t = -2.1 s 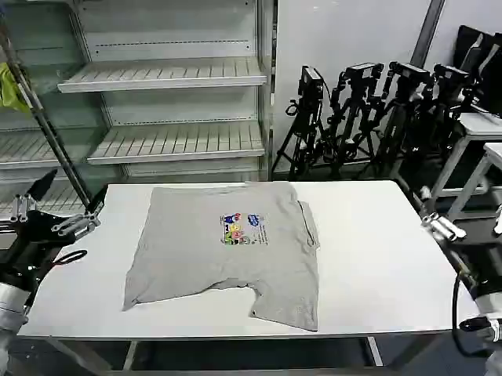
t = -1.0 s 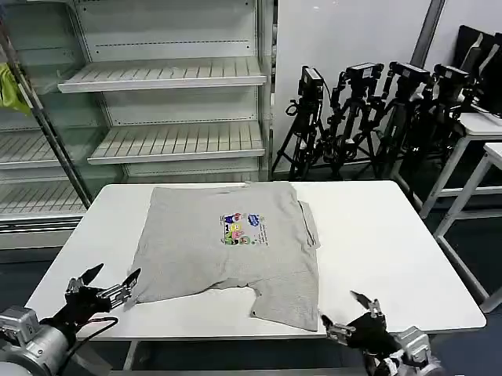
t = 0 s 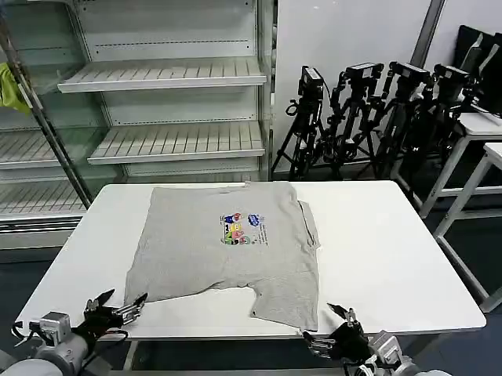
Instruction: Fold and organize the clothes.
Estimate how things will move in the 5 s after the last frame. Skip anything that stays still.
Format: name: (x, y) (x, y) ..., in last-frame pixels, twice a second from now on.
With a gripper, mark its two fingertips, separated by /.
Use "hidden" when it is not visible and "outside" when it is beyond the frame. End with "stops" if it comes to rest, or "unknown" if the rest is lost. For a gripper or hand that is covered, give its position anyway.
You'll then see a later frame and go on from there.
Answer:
gray printed T-shirt: (231, 247) (231, 247) (230, 247) (229, 249) (227, 251) (224, 259) (224, 256) (225, 245) (224, 237) (223, 230) (223, 228)
robot's left gripper: (116, 287)/(145, 289) (123, 296)/(142, 298) (134, 300)/(136, 300) (134, 302)/(136, 302) (132, 304)/(133, 305) (124, 313)/(126, 313) (122, 307)/(124, 307) (123, 278)/(125, 278) (135, 249)/(137, 249) (137, 232)/(138, 232) (134, 229)/(136, 229)
robot's right gripper: (302, 326)/(325, 306) (301, 331)/(323, 313) (311, 325)/(311, 325) (311, 325)/(311, 325) (313, 326)/(313, 326) (319, 329)/(319, 329) (327, 306)/(327, 306) (327, 270)/(327, 270) (305, 237)/(305, 237) (291, 209)/(291, 209) (292, 195)/(292, 195)

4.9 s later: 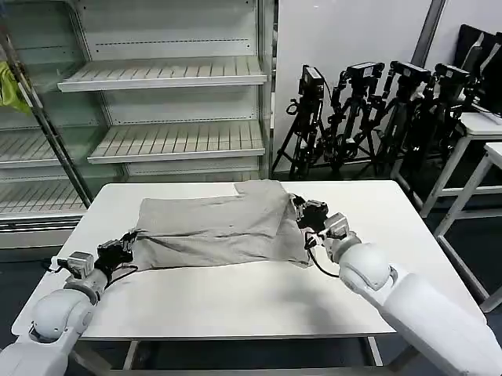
gray printed T-shirt: (223, 228) (223, 228) (223, 229) (224, 229) (224, 229) (224, 229) (224, 229) (223, 230) (221, 237) (220, 245) (219, 248)
robot's left gripper: (134, 229)/(136, 229) (132, 227)/(143, 229) (115, 223)/(142, 228) (112, 241)/(139, 245) (121, 255)/(148, 259) (126, 260)/(145, 262) (138, 263)/(140, 264) (139, 265)/(141, 265) (134, 273)/(136, 273) (134, 291)/(136, 291) (139, 294)/(140, 295)
robot's right gripper: (293, 195)/(293, 195) (292, 196)/(292, 196) (292, 204)/(314, 190) (306, 231)/(329, 218) (297, 253)/(321, 240) (293, 265)/(308, 258) (301, 266)/(301, 266) (303, 268)/(303, 268) (321, 274)/(321, 274) (321, 298)/(346, 283) (316, 281)/(341, 266)

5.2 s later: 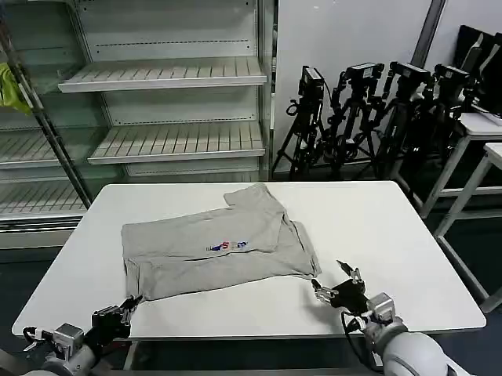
gray printed T-shirt: (219, 248) (219, 248) (219, 248) (226, 257) (232, 265) (235, 273) (238, 280) stops
robot's left gripper: (139, 294)/(140, 294) (140, 294)/(142, 295) (139, 293)/(141, 294) (135, 293)/(137, 294) (133, 305)/(135, 306) (132, 315)/(134, 316) (119, 311)/(148, 323) (113, 298)/(143, 309) (104, 256)/(136, 266) (114, 236)/(141, 244) (130, 230)/(154, 235)
robot's right gripper: (311, 274)/(335, 261) (294, 262)/(310, 253) (299, 260)/(299, 260) (305, 267)/(305, 267) (327, 280)/(327, 280) (335, 302)/(335, 302) (326, 316)/(351, 299) (331, 296)/(358, 281) (334, 249)/(362, 239) (306, 217)/(330, 212) (280, 202)/(302, 198)

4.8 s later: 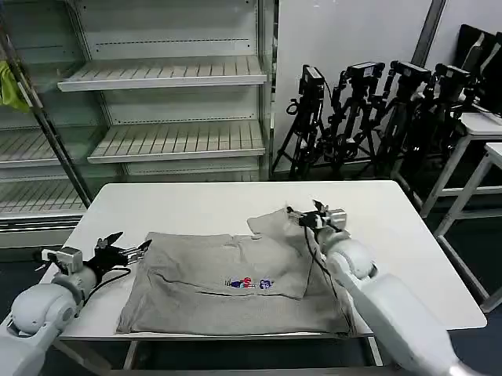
gray printed T-shirt: (238, 282) (238, 282) (238, 282) (238, 282) (238, 281) (238, 280) (238, 280) (238, 281) (238, 282) (238, 287) (241, 296)
robot's left gripper: (122, 232)/(147, 238) (137, 228)/(161, 233) (149, 230)/(171, 236) (154, 233)/(176, 239) (160, 233)/(175, 238) (165, 235)/(170, 237) (164, 233)/(166, 233) (163, 232)/(165, 232) (154, 236)/(156, 237) (152, 249)/(154, 250) (151, 264)/(153, 264)
robot's right gripper: (288, 203)/(311, 199) (274, 205)/(296, 200) (277, 209)/(299, 204) (281, 217)/(303, 213) (284, 218)/(299, 215) (293, 219)/(293, 219) (293, 213)/(293, 213) (296, 209)/(296, 209) (308, 213)/(308, 213) (319, 235)/(319, 235) (326, 260)/(326, 260)

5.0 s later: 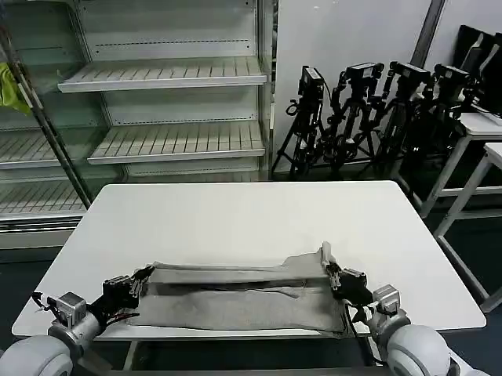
gray printed T-shirt: (241, 296) (242, 300) (242, 300) (242, 300) (240, 300) (230, 299) (220, 298) (211, 297) (208, 296) (205, 294) (204, 294)
robot's left gripper: (151, 264)/(153, 264) (150, 273)/(153, 274) (133, 267)/(159, 281) (121, 267)/(149, 278) (129, 281)/(155, 286) (152, 291)/(154, 291) (153, 293)/(154, 293) (116, 285)/(118, 285) (65, 269)/(67, 269) (116, 258)/(118, 259) (181, 259)/(182, 260)
robot's right gripper: (326, 260)/(326, 260) (313, 283)/(337, 269) (321, 284)/(345, 269) (348, 235)/(377, 223) (370, 206)/(402, 197) (373, 201)/(406, 192) (373, 197)/(406, 188) (369, 192)/(403, 182) (365, 190)/(398, 180) (373, 194)/(405, 184) (387, 200)/(420, 190)

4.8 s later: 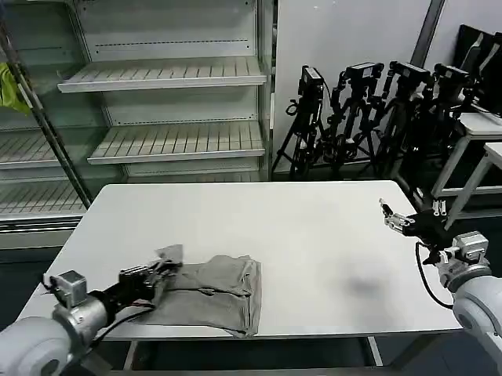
gray printed T-shirt: (204, 294) (205, 294) (206, 295) (207, 295) (207, 295) (207, 295) (207, 295) (207, 295) (209, 295) (182, 285) (150, 275)
robot's left gripper: (163, 260)/(164, 260) (206, 261)/(208, 261) (211, 260)/(234, 273) (203, 252)/(227, 267) (150, 265)/(175, 274) (138, 278)/(163, 285) (145, 277)/(171, 284) (161, 288)/(169, 290) (169, 290)/(170, 290) (169, 287)/(170, 287) (136, 271)/(137, 272)
robot's right gripper: (383, 198)/(416, 188) (391, 203)/(423, 194) (390, 206)/(422, 197) (386, 204)/(419, 194) (381, 201)/(413, 192) (381, 200)/(414, 190) (381, 205)/(414, 196) (380, 208)/(412, 200) (380, 211)/(412, 202) (379, 211)/(411, 203) (376, 209)/(408, 200)

